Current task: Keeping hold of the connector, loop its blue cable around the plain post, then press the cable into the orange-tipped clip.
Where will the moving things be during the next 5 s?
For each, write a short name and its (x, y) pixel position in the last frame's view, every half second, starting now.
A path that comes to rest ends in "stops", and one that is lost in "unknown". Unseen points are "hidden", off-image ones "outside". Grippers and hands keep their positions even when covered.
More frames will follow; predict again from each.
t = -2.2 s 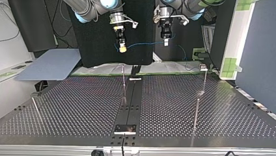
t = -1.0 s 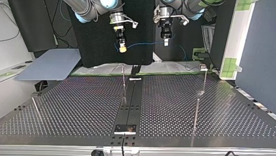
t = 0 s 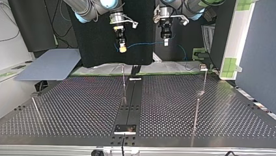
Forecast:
blue cable with connector: (144, 44) (144, 44) (144, 44) (144, 44) (144, 44) (145, 42) (147, 36) (147, 33) (148, 39) (150, 49) (152, 62)
robot's left gripper: (166, 45) (166, 45) (166, 45) (166, 45) (166, 45) (166, 45) (165, 37) (165, 37) (167, 43) (168, 55) (177, 68)
robot's right gripper: (123, 50) (123, 50) (123, 49) (123, 50) (123, 50) (123, 50) (129, 43) (130, 37) (129, 40) (130, 53) (126, 66)

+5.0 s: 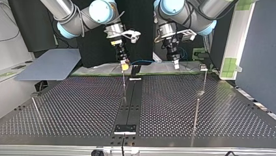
blue cable with connector: (152, 62) (156, 72) (164, 82) (172, 95) (174, 104) (176, 102) (176, 106) (174, 108) (176, 104) (176, 97) (173, 90)
robot's left gripper: (177, 68) (190, 80) (210, 89) (225, 110) (222, 113) (225, 109) (224, 110) (210, 110) (203, 104) (203, 102) (195, 96)
robot's right gripper: (126, 66) (121, 77) (118, 85) (121, 95) (124, 103) (128, 102) (131, 99) (135, 92) (141, 82) (142, 73) (138, 64)

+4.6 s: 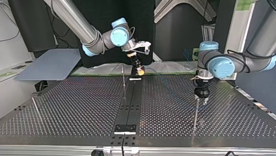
blue cable with connector: (176, 96) (173, 88) (170, 89) (168, 90) (166, 91) (165, 92) (164, 93) (162, 93) (159, 93) (157, 90) (157, 88)
robot's left gripper: (202, 101) (195, 96) (197, 98) (196, 97) (196, 97) (195, 96) (195, 96) (193, 94) stops
robot's right gripper: (142, 71) (138, 63) (135, 59) (128, 57) (124, 54) (123, 51) (119, 54) (115, 54) (109, 55) (105, 49) (104, 48)

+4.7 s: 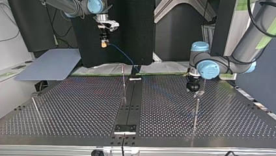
robot's left gripper: (193, 94) (193, 94) (197, 90) (206, 94) (207, 94) (207, 93) (206, 92) (208, 90) (225, 95) (220, 99) (208, 100)
robot's right gripper: (105, 45) (104, 49) (104, 50) (104, 50) (104, 49) stops

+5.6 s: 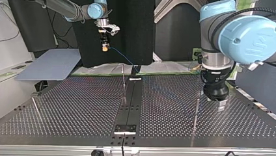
robot's left gripper: (217, 105) (219, 94) (213, 85) (212, 83) (200, 86) (176, 82) (160, 89) (167, 99) (174, 99) (181, 99) (178, 99)

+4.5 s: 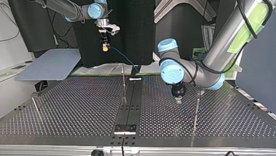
robot's left gripper: (181, 99) (178, 99) (176, 97) (170, 94) (165, 94) (156, 88) (148, 78) (142, 70) (136, 66) (131, 64) (131, 65)

